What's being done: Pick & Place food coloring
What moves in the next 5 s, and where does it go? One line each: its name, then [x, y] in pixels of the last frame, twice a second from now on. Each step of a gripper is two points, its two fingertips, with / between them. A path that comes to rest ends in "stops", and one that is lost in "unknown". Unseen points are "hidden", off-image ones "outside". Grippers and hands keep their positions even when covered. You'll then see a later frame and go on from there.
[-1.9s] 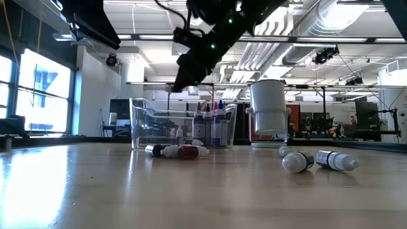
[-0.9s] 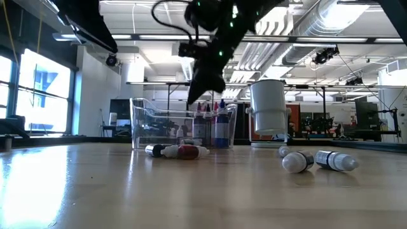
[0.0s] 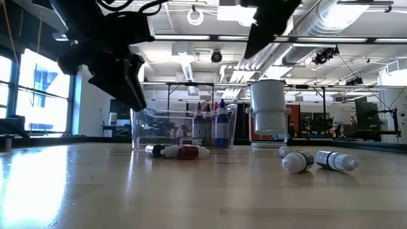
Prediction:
red food coloring bottle: [191, 152] [191, 152] [191, 152] [191, 152] [201, 152] stops
purple food coloring bottle: [177, 151] [177, 151] [177, 151] [177, 151] [183, 151] stops
black food coloring bottle: [158, 151] [158, 151] [157, 151] [156, 151] [175, 115] [193, 98] [179, 133] [185, 142] stops
robot's left gripper: [145, 108]/[141, 110] [160, 117]/[152, 120] [154, 152]/[147, 155] [154, 157]/[150, 159] [183, 120]/[181, 121] [192, 103]/[193, 103] [180, 135]/[181, 136] [174, 100]/[175, 100] [136, 63]/[134, 62] [154, 79]/[152, 76] [164, 129]/[160, 130]
robot's right gripper: [247, 58]/[247, 58] [251, 27]/[252, 27] [247, 4]/[248, 6] [247, 4]/[248, 6] [247, 4]/[248, 6] [247, 4]/[248, 6] [247, 5]/[248, 7] [244, 13]/[246, 15] [234, 19]/[236, 23] [233, 12]/[234, 16] [232, 5]/[234, 9]

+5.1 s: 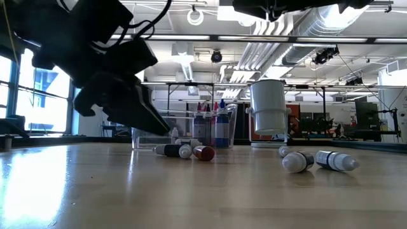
dark green food coloring bottle: [167, 150] [167, 150] [169, 150] [191, 101] [186, 108] [185, 125] [185, 127] [187, 128] [177, 142] stops
robot's left gripper: [169, 131]/[166, 134] [170, 155]/[168, 158] [173, 153]/[173, 154] [195, 95]/[196, 97] [184, 112]/[186, 112] [184, 129]/[186, 129] [187, 130]/[189, 131] [189, 131]/[190, 132] [189, 129]/[191, 131] [175, 104]/[179, 102] [144, 65]/[146, 62]
robot's right gripper: [232, 4]/[234, 8] [232, 2]/[234, 6] [232, 2]/[234, 6] [232, 2]/[234, 7] [232, 3]/[234, 7] [232, 3]/[234, 7] [233, 7]/[234, 12] [233, 9]/[234, 14] [233, 8]/[234, 12] [233, 9]/[234, 12] [238, 15]/[235, 18]

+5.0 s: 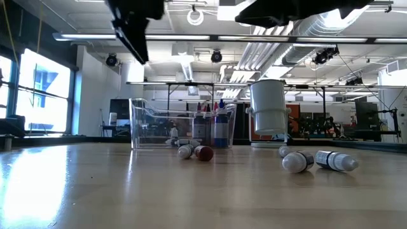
white-capped food coloring bottle: [284, 151] [284, 151] [284, 151] [283, 151] [276, 148] [252, 134] [212, 98] [193, 109] [192, 135] [192, 142] [192, 142]
robot's left gripper: [144, 65]/[146, 62] [113, 83]/[112, 80] [132, 68]/[131, 63] [139, 62]/[138, 55] [138, 62]/[136, 55] [138, 62]/[136, 55] [139, 60]/[138, 53] stops
robot's right gripper: [238, 15]/[235, 18] [236, 31]/[225, 35] [295, 113]/[273, 115] [287, 125]/[267, 124] [287, 165]/[268, 163] [263, 153]/[259, 153] [196, 92]/[196, 92] [185, 110]/[186, 110] [185, 127]/[187, 124] [188, 97]/[188, 93] [202, 110]/[193, 110]

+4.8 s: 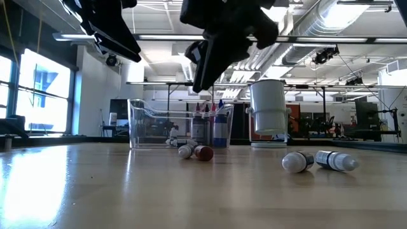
red food coloring bottle: [203, 153] [203, 153] [203, 153] [203, 153] [204, 153] [229, 153] [251, 152] [256, 152] [260, 152] [271, 150] [269, 150]
robot's right gripper: [204, 88]/[197, 90] [207, 132]/[194, 129] [210, 155]/[188, 149] [204, 164]/[191, 160] [204, 159]/[189, 154] [224, 159]/[204, 154] [229, 157]/[215, 155] [252, 121]/[243, 118] [270, 127]/[254, 128] [277, 165]/[262, 162] [264, 128]/[254, 125]

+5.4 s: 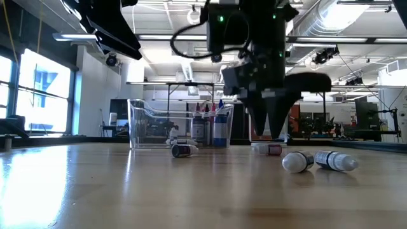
red food coloring bottle: [268, 149] [269, 149] [270, 149] [255, 139] [174, 88] [181, 135] [173, 142] stops
robot's left gripper: [141, 57]/[139, 48] [141, 57]/[139, 48] [141, 57]/[139, 48] [142, 56]/[140, 47] [142, 56]/[140, 47] [143, 55]/[141, 46] [143, 56]/[144, 45] [154, 93]/[158, 87] [176, 113]/[184, 106] [175, 129]/[181, 123] [188, 136]/[194, 131]
robot's right gripper: [276, 136]/[262, 134] [279, 147]/[264, 144] [275, 158]/[265, 155] [259, 154]/[255, 153] [170, 90]/[171, 87] [179, 110]/[180, 107] [187, 86]/[188, 82] [221, 42]/[223, 41] [215, 53]/[217, 52] [235, 36]/[235, 38] [252, 6]/[253, 8]

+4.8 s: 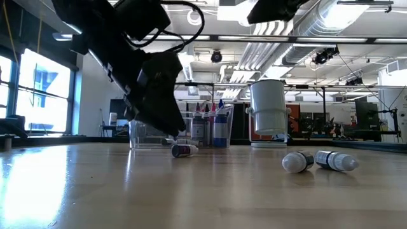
purple food coloring bottle: [184, 151] [184, 151] [181, 151] [184, 133] [183, 106] [184, 116] [185, 124] [185, 132] [180, 141] stops
robot's left gripper: [178, 134]/[185, 129] [186, 153]/[192, 150] [184, 162]/[187, 162] [192, 138]/[195, 137] [193, 97]/[196, 98] [184, 130]/[187, 131] [186, 137]/[189, 138] [190, 136]/[192, 137] [192, 119]/[198, 119] [153, 65]/[157, 65] [78, 60]/[81, 62]
robot's right gripper: [246, 20]/[247, 22] outside outside outside outside outside outside outside outside outside/[259, 4] outside

